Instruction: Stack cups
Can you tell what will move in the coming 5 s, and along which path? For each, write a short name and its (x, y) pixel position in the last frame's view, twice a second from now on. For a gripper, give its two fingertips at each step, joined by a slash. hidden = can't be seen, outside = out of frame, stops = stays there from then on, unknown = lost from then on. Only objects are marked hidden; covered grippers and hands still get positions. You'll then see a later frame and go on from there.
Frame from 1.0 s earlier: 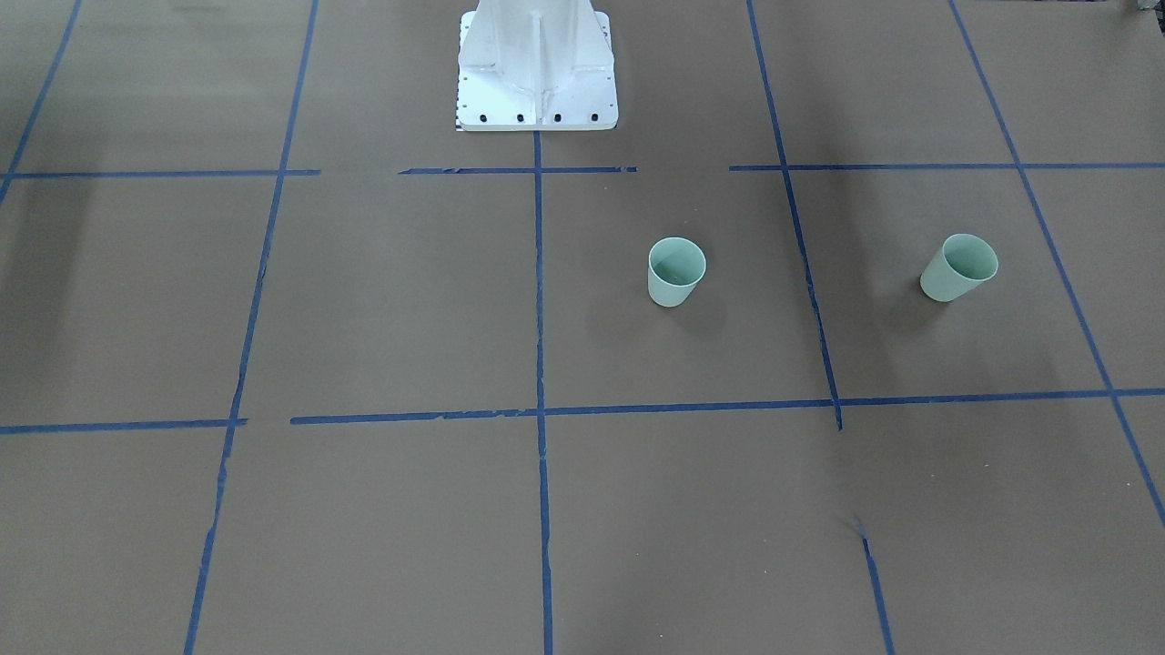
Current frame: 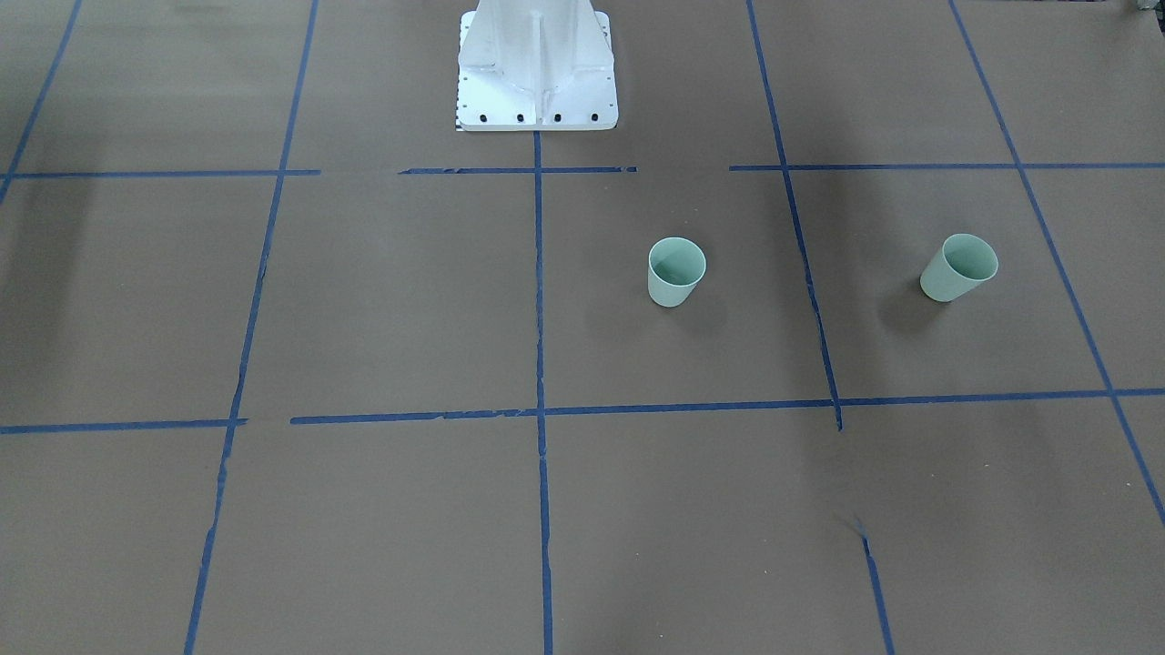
mint green cup: (958, 267) (958, 267) (958, 267) (958, 267) (958, 267) (951, 260) (934, 251) (827, 246) (741, 248) (697, 254) (686, 247)
robot's left gripper: outside outside/(1111, 261) (1072, 267)/(1015, 267) (1032, 261)/(976, 260) (1006, 261)/(972, 261) (983, 262)/(982, 262) (973, 241)/(972, 241) (900, 234)/(898, 235) (751, 236)/(749, 237) (722, 239)/(720, 240) (712, 232)/(711, 233)

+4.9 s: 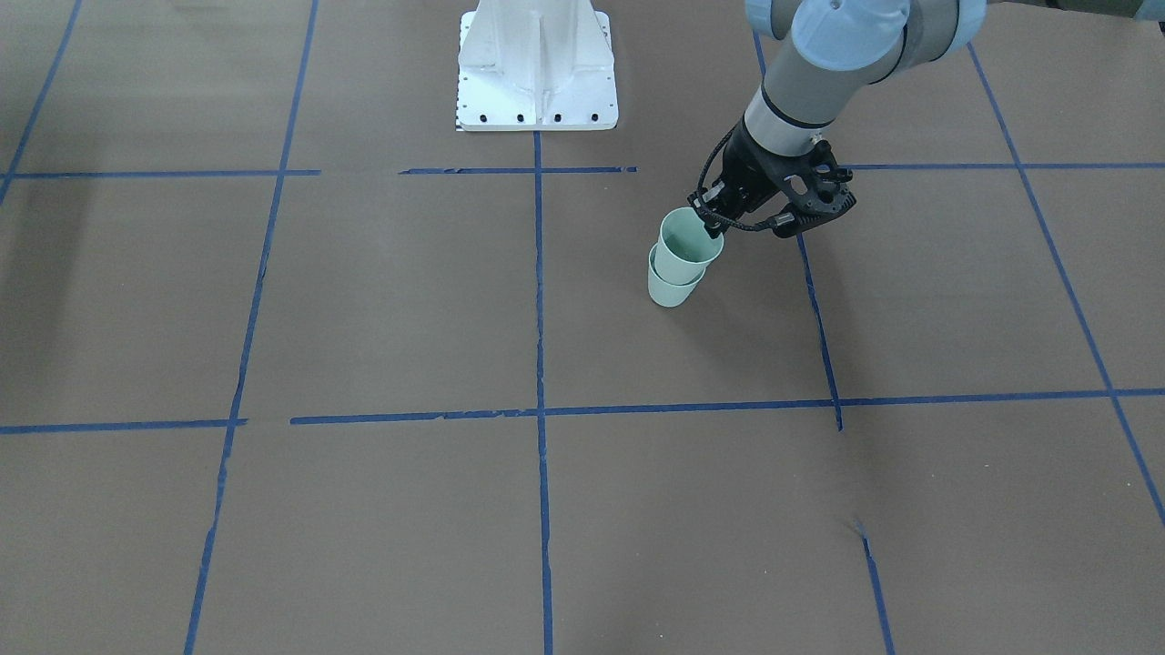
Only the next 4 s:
robot's left gripper: (713, 232)/(711, 233) (714, 233)/(713, 233) (730, 231)/(707, 241) (787, 215)/(728, 231) (991, 236)/(921, 236) outside/(1142, 202) outside stops

